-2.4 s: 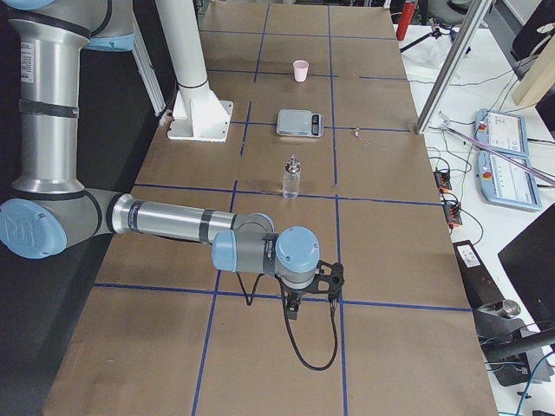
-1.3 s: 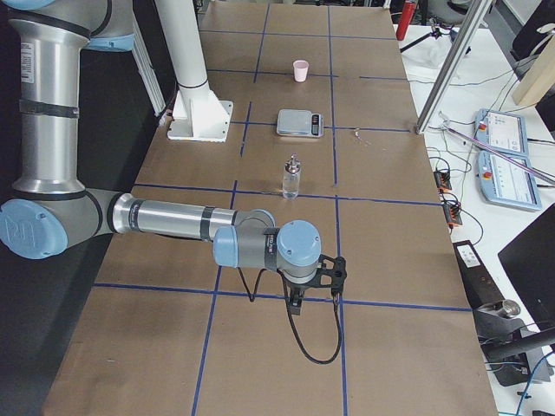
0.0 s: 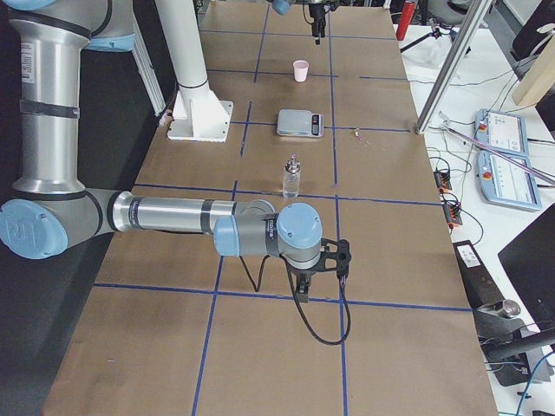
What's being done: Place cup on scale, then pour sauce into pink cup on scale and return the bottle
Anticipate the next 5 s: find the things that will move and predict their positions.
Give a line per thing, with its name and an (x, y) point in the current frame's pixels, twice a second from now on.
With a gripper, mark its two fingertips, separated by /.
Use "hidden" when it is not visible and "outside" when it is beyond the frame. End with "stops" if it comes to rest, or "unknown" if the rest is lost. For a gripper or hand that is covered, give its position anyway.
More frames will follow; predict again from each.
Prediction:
pink cup: (300, 71) (300, 71) (300, 71) (301, 71) (304, 70) (306, 69) (308, 74) (307, 90) (302, 106) (297, 110) (297, 111)
robot's left gripper: (322, 42)/(317, 49) (309, 53)/(308, 60) (303, 59)/(303, 66) (302, 61)/(302, 69) (301, 66)/(301, 70) (302, 65)/(302, 65) (308, 67)/(308, 67) (301, 94)/(301, 95) (298, 103)/(299, 103) (294, 105)/(295, 105) (293, 106)/(294, 106)
robot's right gripper: (309, 259)/(307, 291) (306, 259)/(304, 291) (308, 257)/(306, 289) (311, 254)/(307, 285) (311, 253)/(308, 284) (312, 251)/(309, 282) (312, 249)/(309, 281) (312, 247)/(309, 279) (313, 245)/(309, 277) stops

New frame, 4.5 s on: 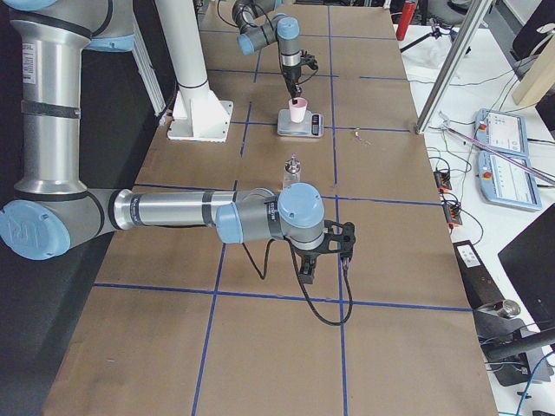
robot's left gripper: (294, 105)/(295, 105) (293, 106)/(294, 106) (290, 96)/(295, 104) (296, 69)/(301, 78) (318, 49)/(320, 58) (339, 20)/(338, 29) (343, 9)/(339, 19) (345, 4)/(341, 14) stops
robot's right gripper: (315, 244)/(310, 276) (315, 244)/(311, 275) (315, 240)/(311, 271) (311, 223)/(307, 254) (295, 174)/(290, 202) (285, 135)/(278, 159) (283, 132)/(275, 155) (275, 144)/(268, 164) (269, 162)/(263, 181) (275, 174)/(270, 192) (279, 176)/(275, 193)

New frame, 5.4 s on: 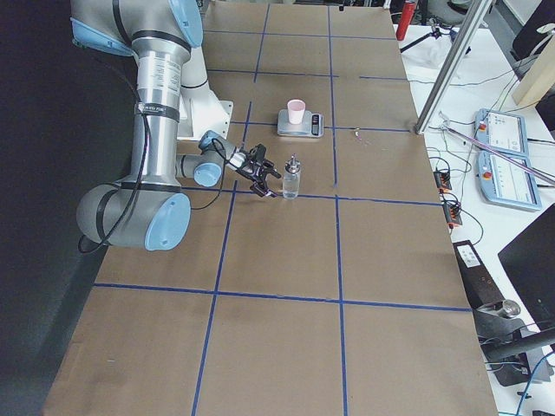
clear glass sauce bottle with metal spout: (291, 179) (291, 179) (291, 179) (291, 179) (291, 179) (296, 173) (303, 165) (308, 155) (312, 141) (317, 128) (310, 120)
robot's left gripper: (345, 4)/(341, 14) (346, 4)/(342, 14) (346, 4)/(342, 14) (346, 4)/(342, 14) (346, 4)/(342, 14) (346, 4)/(342, 14) (346, 5)/(342, 14) (345, 5)/(341, 14) (345, 3)/(341, 13) (341, 0)/(335, 9) outside/(329, 8)
robot's right gripper: (280, 179)/(276, 196) (282, 181)/(278, 198) (283, 182)/(279, 199) (286, 174)/(282, 191) (293, 176)/(289, 192) (301, 179)/(297, 195) (306, 174)/(304, 185) (315, 154)/(315, 165) (319, 138)/(323, 145) (321, 134)/(328, 133) (311, 126)/(319, 120)

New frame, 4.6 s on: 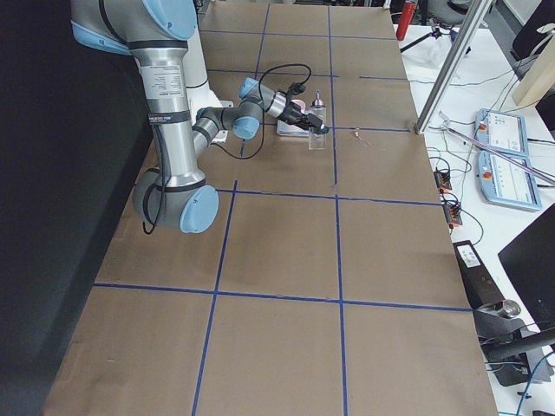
clear glass sauce bottle with metal spout: (317, 125) (308, 119) (302, 115) (305, 117) (309, 113) (310, 111) (309, 111) (308, 112) (300, 114) (298, 111) (297, 118)
robot's right gripper: (320, 133)/(328, 131) (309, 125)/(316, 118) (305, 126)/(312, 117) (310, 127)/(317, 116) (314, 123)/(321, 109) (317, 120)/(323, 105) (316, 119)/(322, 105) (311, 122)/(318, 109) (306, 124)/(312, 114) (302, 124)/(307, 118) (304, 120)/(308, 122)

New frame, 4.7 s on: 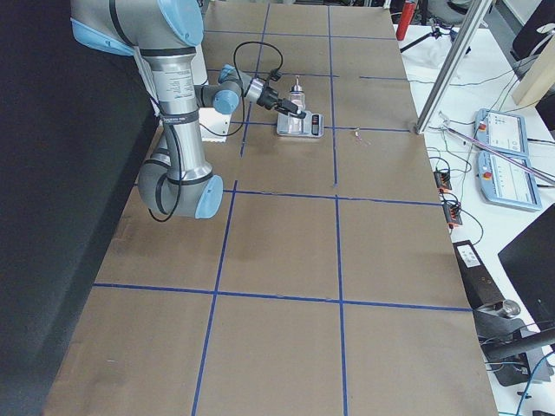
clear glass sauce bottle with metal spout: (297, 109) (298, 126) (299, 143) (300, 159) (299, 174) (299, 178) stops
robot's right gripper: (301, 119)/(306, 117) (308, 125)/(311, 129) (308, 137)/(310, 145) (306, 159)/(309, 170) (306, 172)/(308, 184) (305, 178)/(308, 190) (304, 177)/(308, 189) (304, 180)/(308, 191) (303, 175)/(308, 190) stops

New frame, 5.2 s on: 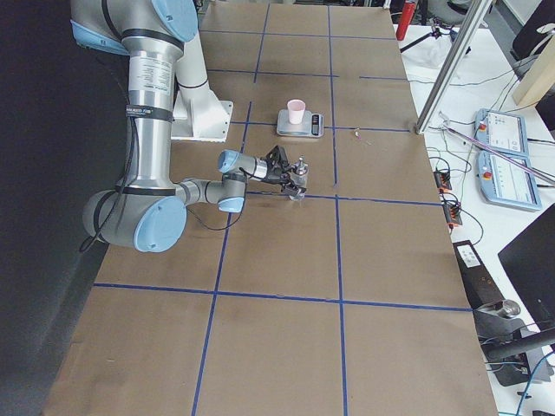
robot's right gripper: (299, 173)/(305, 190) (293, 177)/(299, 194) (286, 175)/(292, 193) (272, 171)/(277, 189) (264, 166)/(266, 185) (266, 165)/(268, 186) (277, 188)/(285, 210) (283, 230)/(292, 257) (285, 250)/(292, 280) stops

